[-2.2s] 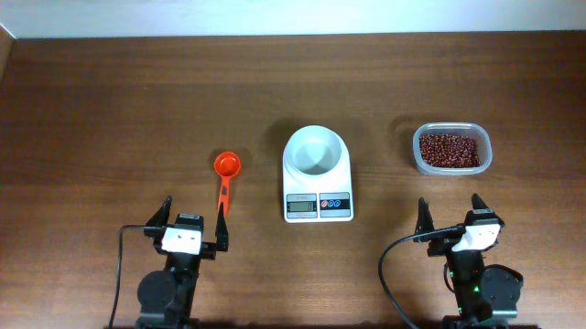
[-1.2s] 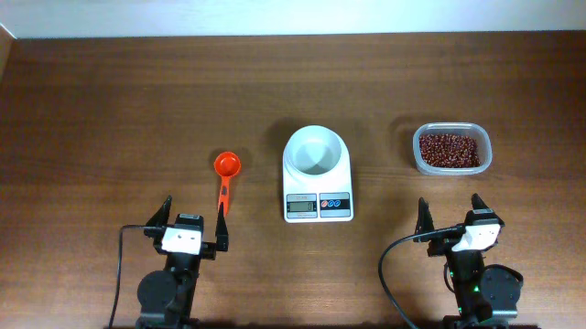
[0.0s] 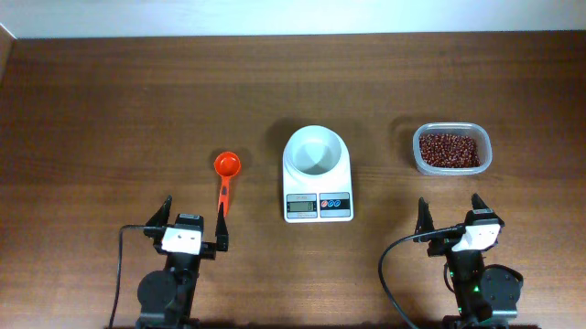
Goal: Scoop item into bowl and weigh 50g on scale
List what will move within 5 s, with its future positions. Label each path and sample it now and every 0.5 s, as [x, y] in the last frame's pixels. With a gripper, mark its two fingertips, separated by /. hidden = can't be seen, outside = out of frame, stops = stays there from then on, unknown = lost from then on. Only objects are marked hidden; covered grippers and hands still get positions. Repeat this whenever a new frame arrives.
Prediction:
robot's left gripper: [171, 198]/[220, 204] [171, 198]/[220, 204] [171, 198]/[220, 204] [171, 198]/[220, 204] [171, 198]/[220, 204] [171, 198]/[220, 204] [171, 198]/[220, 204] [171, 198]/[220, 204] [171, 198]/[220, 204] [171, 198]/[220, 204] [160, 209]/[214, 215]

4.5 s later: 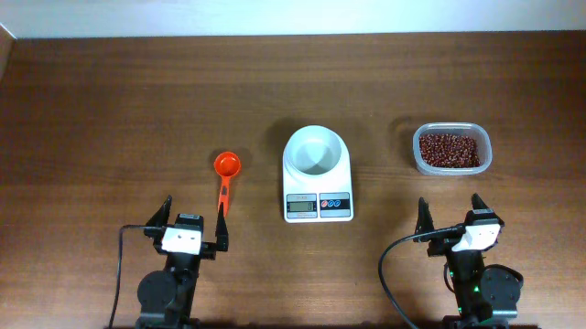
orange measuring scoop: [226, 180] [226, 180] [226, 180] [226, 180] [226, 180] [226, 180] [226, 180] [226, 180] [226, 178] [237, 143] [257, 120]
robot's left gripper: [171, 198]/[220, 204] [160, 209]/[214, 215] [190, 152]/[211, 152] [212, 197]/[235, 196] [207, 204]/[241, 200] [206, 203]/[242, 199] [208, 204]/[242, 200] [216, 192]/[235, 190] [222, 183]/[231, 183] [232, 167]/[237, 166] [273, 127]/[275, 121]
robot's right gripper: [424, 200]/[472, 196] [424, 200]/[472, 196] [423, 200]/[472, 196] [424, 200]/[472, 196] [423, 200]/[472, 196] [424, 200]/[472, 196] [424, 200]/[472, 196] [423, 200]/[472, 196] [424, 200]/[472, 196] [424, 200]/[472, 195] [425, 192]/[475, 182]

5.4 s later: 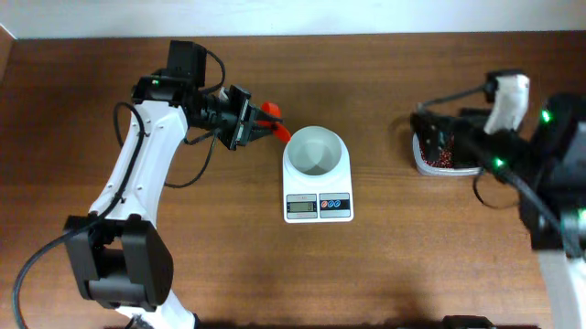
orange measuring scoop: [273, 120] [282, 127] [289, 134] [295, 135] [298, 134] [311, 134] [425, 137] [470, 140] [467, 140] [465, 144] [463, 144]
robot's left gripper: [279, 128]/[281, 122] [294, 139]/[296, 133] [297, 139]/[299, 133] [303, 138]/[305, 131] [303, 137]/[305, 131] [293, 143]/[308, 117] [263, 121]/[296, 115] [294, 118]/[332, 133] [295, 124]/[332, 142] stops
robot's right gripper: [410, 114]/[451, 110] [327, 133]/[344, 137] [294, 137]/[313, 140] [302, 132]/[311, 135] [304, 133]/[305, 133] [319, 134]/[320, 134] [442, 140]/[442, 140] [476, 141]/[476, 141] [460, 140]/[462, 140] [454, 140]/[473, 143] [457, 138]/[462, 139]

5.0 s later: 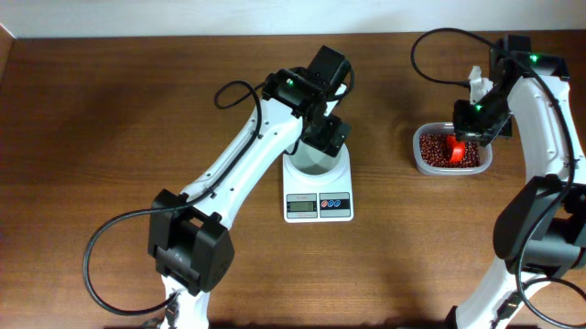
orange measuring scoop: [463, 144] [464, 145] [464, 146] [469, 143] [475, 139] [479, 138] [482, 141] [478, 145] [475, 146] [471, 149] [470, 148]
robot's left gripper: [294, 124]/[334, 144] [294, 125]/[327, 142] [304, 159]/[304, 159] [300, 156]/[300, 156] [291, 148]/[300, 153] [278, 139]/[316, 161] [294, 144]/[329, 171] stops
robot's right gripper: [457, 138]/[462, 138] [458, 140]/[459, 140] [461, 143]/[461, 143] [464, 145]/[464, 145] [471, 135]/[471, 135] [476, 135]/[476, 135] [479, 135]/[479, 135] [468, 144]/[469, 144] [469, 146]/[470, 146] [459, 147]/[459, 147] [471, 152]/[471, 152]

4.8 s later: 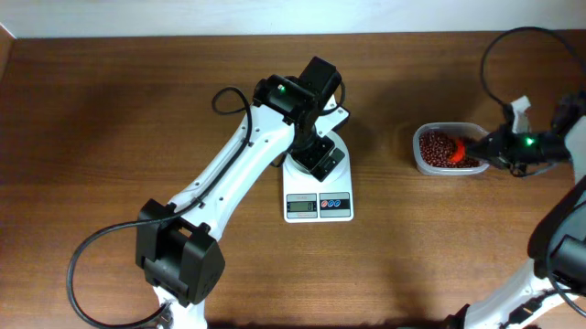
robot's left gripper: [293, 144]/[328, 171] [293, 144]/[328, 171] [293, 144]/[328, 171] [290, 149]/[324, 177] [276, 163]/[303, 205] [284, 172]/[308, 212] [309, 195]/[309, 195] [312, 212]/[312, 212] [324, 213]/[324, 213] [325, 202]/[325, 202] [328, 217]/[328, 217]
robot's right gripper: [467, 151]/[467, 151] [479, 149]/[479, 150] [486, 148]/[486, 148] [486, 151]/[486, 151] stops

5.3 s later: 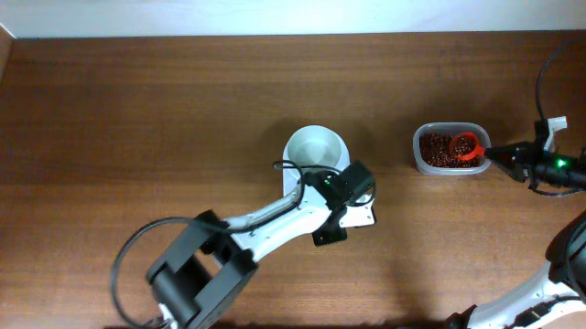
robot's left gripper: [327, 226]/[327, 226] [309, 200]/[311, 202] [245, 156]/[246, 157] [237, 150]/[237, 150] [305, 195]/[305, 195] [322, 208]/[322, 208] [325, 200]/[325, 200] [324, 203]/[324, 203] [332, 215]/[332, 215] [301, 199]/[301, 199] [298, 195]/[298, 195]

